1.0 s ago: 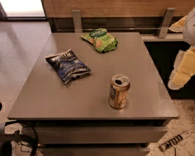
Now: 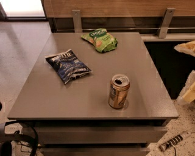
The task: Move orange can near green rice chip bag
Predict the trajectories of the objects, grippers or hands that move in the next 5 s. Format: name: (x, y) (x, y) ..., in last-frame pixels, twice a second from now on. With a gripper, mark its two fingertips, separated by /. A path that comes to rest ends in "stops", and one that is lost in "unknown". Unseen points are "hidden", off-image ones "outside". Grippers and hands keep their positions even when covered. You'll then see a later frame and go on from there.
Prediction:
robot gripper: (175, 48)/(179, 101) (167, 50)/(169, 105) (159, 53)/(160, 108) (151, 56)/(151, 111) (145, 60)/(143, 113) (138, 65)/(135, 115) (130, 70)/(127, 111) (122, 75)/(118, 105) (115, 80)/(109, 98) (114, 80)/(108, 97) (114, 80)/(108, 97)

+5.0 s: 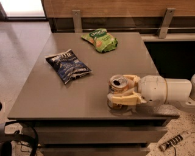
orange can: (117, 92) (124, 76) (133, 56) (138, 45) (138, 40) (136, 37) (133, 34) (131, 36) (128, 37) (127, 37) (125, 37)
robot gripper: (114, 80)/(108, 97) (121, 65)/(115, 78) (128, 48)/(124, 56) (134, 37)/(130, 46) (134, 32)/(131, 40) (132, 30)/(128, 37) (129, 28)/(126, 34) (127, 29)/(124, 35) (125, 30)/(122, 36) (123, 30)/(120, 37) (122, 30)/(116, 39)

